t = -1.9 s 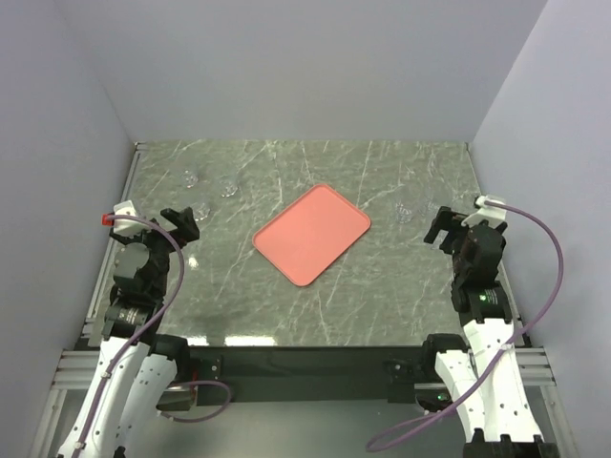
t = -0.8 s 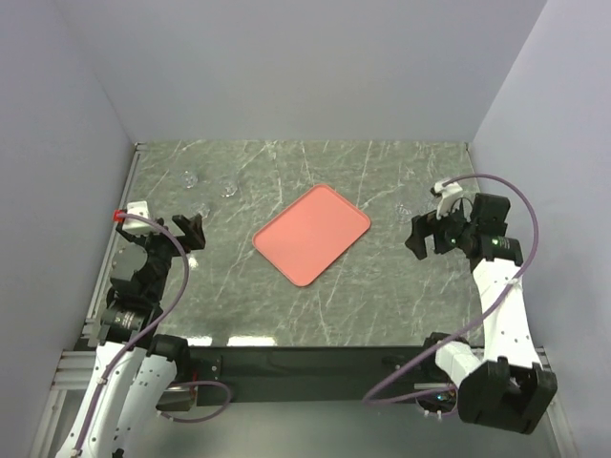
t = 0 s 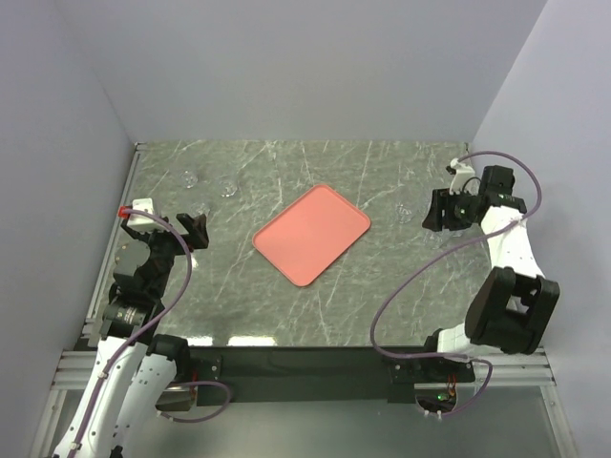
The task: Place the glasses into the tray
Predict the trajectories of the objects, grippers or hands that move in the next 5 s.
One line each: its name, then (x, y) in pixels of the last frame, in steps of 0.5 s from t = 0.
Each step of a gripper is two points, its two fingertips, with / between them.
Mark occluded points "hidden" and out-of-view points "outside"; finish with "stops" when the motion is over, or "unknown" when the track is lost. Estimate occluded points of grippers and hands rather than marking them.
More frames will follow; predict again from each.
clear glass: (441, 236) (441, 236) (440, 236) (427, 238) (399, 237) (368, 221) (338, 201) (331, 194) (327, 193) stops
robot's right gripper: (424, 224)/(440, 223) (424, 235)/(434, 233) (427, 234)/(427, 234) (422, 233)/(422, 233) (395, 237)/(395, 237) (366, 219)/(366, 219) (332, 198)/(332, 198) (324, 193)/(324, 193) (317, 194)/(317, 194) (316, 196)/(316, 195) (314, 199)/(322, 185)

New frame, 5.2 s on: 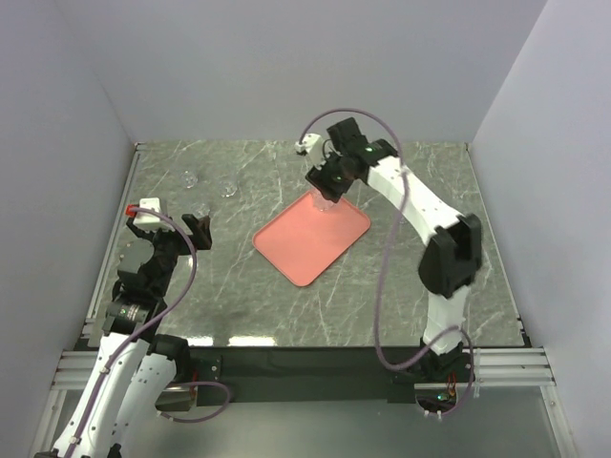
clear glass: (198, 207) (198, 207) (198, 207) (198, 207) (195, 206) (194, 205) (201, 204) (235, 201) (275, 205) (300, 205) (305, 205)
robot's left gripper: (172, 218)/(207, 216) (175, 221)/(210, 218) (181, 227)/(209, 215) (172, 216)/(189, 198) (175, 211)/(184, 201) (179, 207)/(181, 204) (183, 207)/(183, 207) (219, 201)/(219, 201) (262, 202)/(262, 202) (284, 201)/(284, 201) (290, 204)/(290, 204)
robot's right gripper: (325, 198)/(334, 183) (375, 223)/(388, 210) (389, 238)/(403, 228) stops

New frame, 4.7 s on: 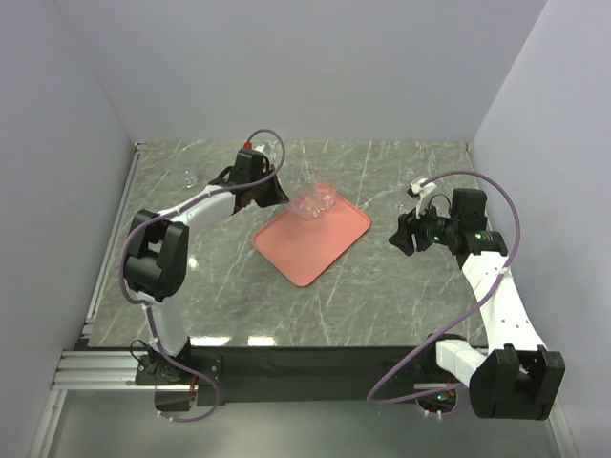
clear glass: (407, 207) (407, 207) (407, 207) (407, 207) (407, 207) (407, 207) (407, 207) (406, 207) (404, 205) (390, 204) (364, 212)
robot's left gripper: (288, 200)/(288, 200) (289, 202)/(289, 202) (285, 200)/(299, 198) (256, 194)/(283, 193) (216, 203)/(249, 204) (198, 215)/(233, 216) stops
robot's right gripper: (390, 239)/(402, 228) (390, 239)/(403, 228) (391, 239)/(404, 228) (395, 235)/(409, 225) (398, 213)/(412, 204) (387, 207)/(401, 198) (391, 209)/(401, 204) (394, 209)/(397, 207) (394, 207)/(394, 207) (383, 200)/(383, 200) (358, 214)/(358, 214)

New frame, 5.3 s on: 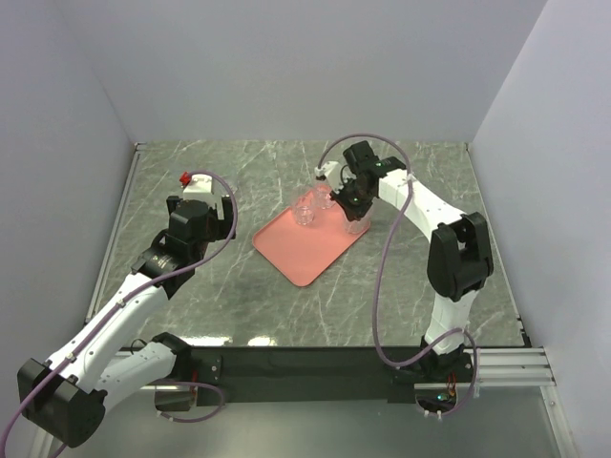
clear glass: (226, 182) (226, 182) (226, 182) (226, 182) (226, 182) (226, 182) (225, 182) (225, 182) (226, 182) (237, 191) (259, 207)
robot's left gripper: (195, 215)/(229, 215) (195, 215)/(229, 215) (195, 215)/(229, 215) (196, 214)/(230, 215) (196, 214)/(227, 209) (203, 202)/(225, 189) (206, 191)/(219, 178) (209, 183)/(216, 175) (212, 181)/(212, 181) (217, 190)/(217, 190) (242, 207)/(242, 207)
robot's right gripper: (350, 219)/(350, 219) (343, 211)/(343, 211) (339, 217)/(346, 206) (353, 218)/(362, 205) (379, 230)/(391, 217) (387, 238)/(400, 228) stops

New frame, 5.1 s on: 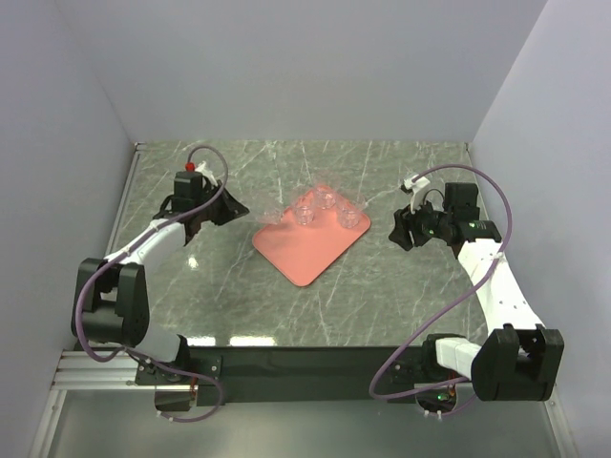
clear glass: (265, 211) (278, 217) (286, 221) (285, 220) (282, 221) stops
robot's left gripper: (248, 210)/(248, 210) (263, 220)/(263, 220) (270, 218)/(270, 218) (269, 217)/(269, 217) (265, 216)/(270, 215) (257, 207)/(275, 204) (228, 189)/(256, 188) (195, 210)/(226, 209) (188, 209)/(220, 207) stops
robot's right gripper: (390, 236)/(402, 226) (390, 236)/(403, 226) (391, 236)/(403, 226) (391, 236)/(404, 226) (392, 236)/(404, 226) (395, 235)/(408, 225) (407, 227)/(423, 220) (419, 198)/(435, 192) (423, 199)/(435, 195) (423, 202)/(430, 200) (425, 202)/(425, 202)

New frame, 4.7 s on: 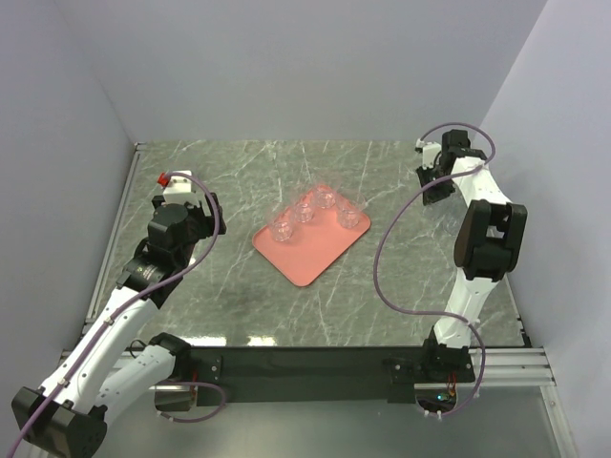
clear glass: (433, 203) (425, 205) (408, 215) (371, 235) (343, 241) (329, 236) (324, 231) stops
robot's left gripper: (188, 209)/(220, 207) (188, 209)/(220, 207) (188, 209)/(220, 207) (185, 209)/(218, 207) (185, 211)/(218, 208) (185, 211)/(218, 208) (185, 211)/(218, 209) (185, 211)/(218, 209) (184, 212)/(218, 209) (183, 213)/(218, 210) (177, 217)/(210, 208)
robot's right gripper: (424, 203)/(427, 203) (422, 202)/(422, 202) (402, 215)/(402, 215) (370, 237)/(370, 237) (342, 246)/(342, 246) (325, 241)/(325, 241) (320, 235)/(320, 235) (319, 234)/(320, 230) (319, 229)/(320, 223) (339, 228)/(341, 222) (385, 229)/(392, 220)

